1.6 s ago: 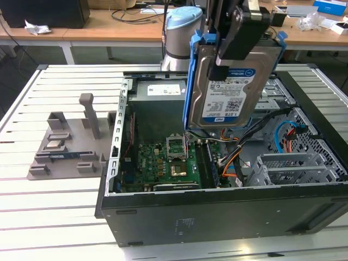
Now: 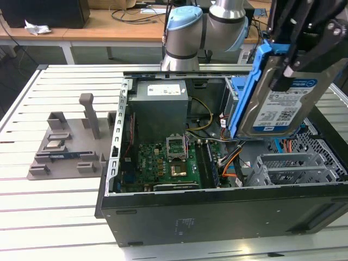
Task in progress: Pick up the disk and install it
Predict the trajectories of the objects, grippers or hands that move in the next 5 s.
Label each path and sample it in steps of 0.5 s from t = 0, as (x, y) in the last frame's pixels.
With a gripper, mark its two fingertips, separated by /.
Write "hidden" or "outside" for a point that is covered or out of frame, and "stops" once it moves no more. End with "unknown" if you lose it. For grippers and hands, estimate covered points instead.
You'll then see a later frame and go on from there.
hard disk in blue caddy: (285, 93) (298, 99) (309, 104) (317, 109) (322, 112) (325, 114) (325, 114) (324, 116) (321, 120) (318, 125) (310, 136)
black two-finger gripper: (279, 90)/(276, 82) (294, 97)/(290, 89) (307, 104)/(303, 96) (317, 109)/(312, 101) (323, 112)/(318, 104) (326, 114)/(322, 107) (326, 114)/(322, 107) (325, 116)/(320, 109) (322, 121)/(318, 113) (319, 126)/(314, 118) (310, 138)/(307, 131)

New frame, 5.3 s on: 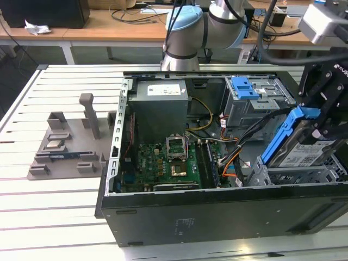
hard disk in blue caddy: (307, 140) (304, 143) (297, 154) (285, 171) (285, 171) stops
black two-finger gripper: (307, 144)/(303, 136) (304, 147)/(301, 140) (303, 149)/(298, 138) (304, 150)/(296, 132) (303, 148)/(296, 134) (302, 146)/(296, 135) (300, 144)/(297, 137) (299, 142)/(297, 138) (301, 142)/(299, 138) (303, 141)/(301, 137) (305, 141)/(303, 137)

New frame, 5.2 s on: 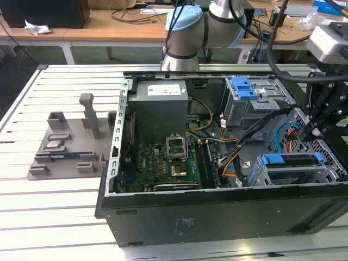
black two-finger gripper: (306, 141)/(304, 137) (311, 140)/(309, 136) (313, 139)/(311, 135) (314, 140)/(311, 135) (317, 143)/(309, 132) (316, 143)/(308, 131) (314, 140)/(307, 130) (311, 137)/(306, 129) (308, 134)/(305, 129) stops

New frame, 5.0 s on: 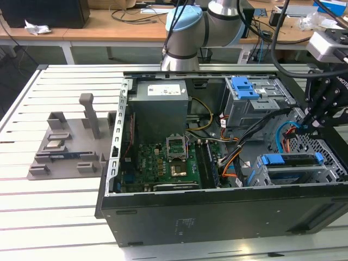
red and orange power cable with black connector: (289, 138) (292, 141) (294, 144) (296, 146) stops
black two-finger gripper: (306, 133)/(304, 128) (309, 139)/(307, 135) (310, 145)/(308, 141) (310, 152)/(308, 148) (309, 153)/(307, 149) (308, 155)/(306, 151) stops

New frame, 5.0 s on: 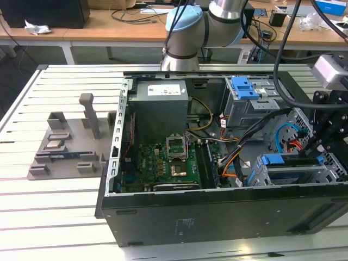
black two-finger gripper: (309, 157)/(307, 153) (309, 157)/(307, 153) (308, 157)/(306, 153) (308, 158)/(306, 154) (307, 159)/(305, 155) (310, 154)/(308, 150) (313, 149)/(311, 144) (316, 143)/(314, 139) (320, 137)/(317, 132) (321, 135)/(318, 130) (323, 135)/(318, 127)

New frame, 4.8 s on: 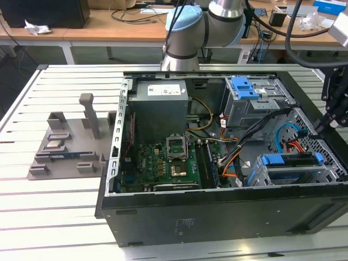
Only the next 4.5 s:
black two-finger gripper: (322, 134)/(319, 129) (323, 137)/(314, 125) (314, 138)/(305, 125) (309, 139)/(301, 127) (307, 140)/(299, 128) (306, 139)/(300, 131) (304, 138)/(301, 133) (304, 139)/(301, 135) (303, 142)/(301, 138) (302, 145)/(299, 140)

